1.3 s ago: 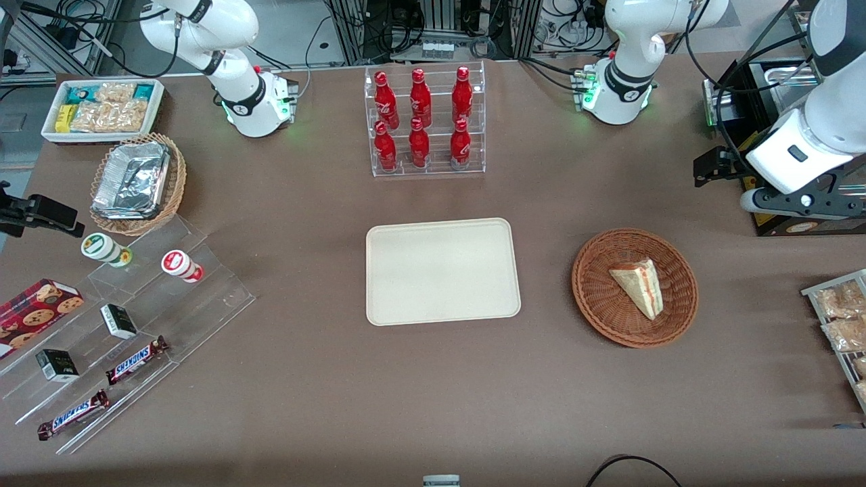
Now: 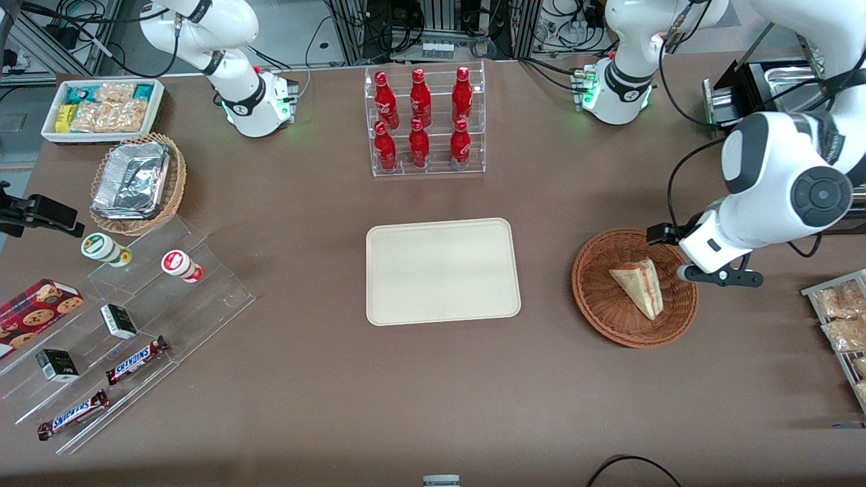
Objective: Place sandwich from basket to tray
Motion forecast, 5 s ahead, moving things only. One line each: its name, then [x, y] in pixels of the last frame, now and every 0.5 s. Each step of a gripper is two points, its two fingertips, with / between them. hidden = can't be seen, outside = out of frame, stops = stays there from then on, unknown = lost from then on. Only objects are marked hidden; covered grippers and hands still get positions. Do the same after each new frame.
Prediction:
triangular sandwich: [640, 287] [640, 287] [640, 287] [640, 287] [640, 287] [641, 284] [636, 279] [597, 276] [521, 274] [468, 272] [443, 272]
gripper: [653, 241]/[697, 245] [643, 257]/[683, 255] [642, 274]/[673, 252] [638, 281]/[661, 253] [630, 289]/[651, 262] [628, 284]/[643, 266] [639, 266]/[646, 260] [595, 258]/[601, 255] [507, 252]/[514, 250] [442, 255]/[449, 253] [439, 255]/[446, 253]

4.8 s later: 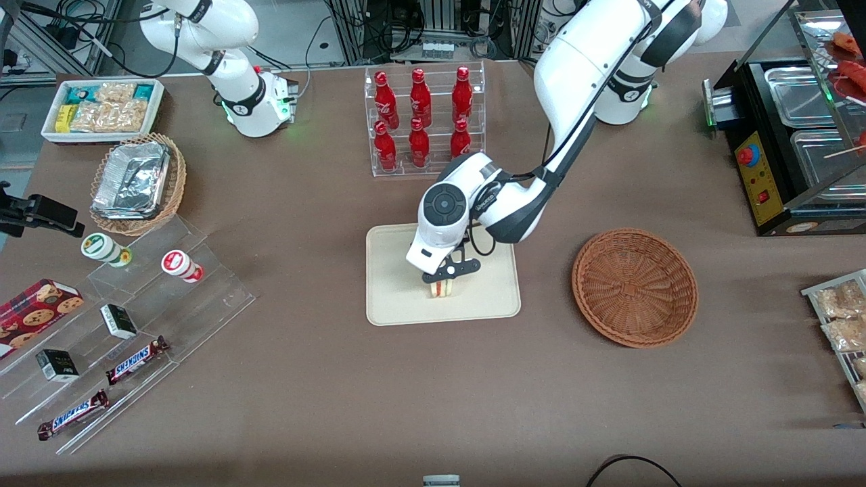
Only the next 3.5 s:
gripper: [436, 252]/[442, 251] [441, 256]/[447, 255] [437, 260]/[450, 255] [430, 249]/[468, 236] [473, 254]/[515, 239] [563, 257]/[610, 246] [651, 208]/[705, 214] [695, 175]/[751, 185]

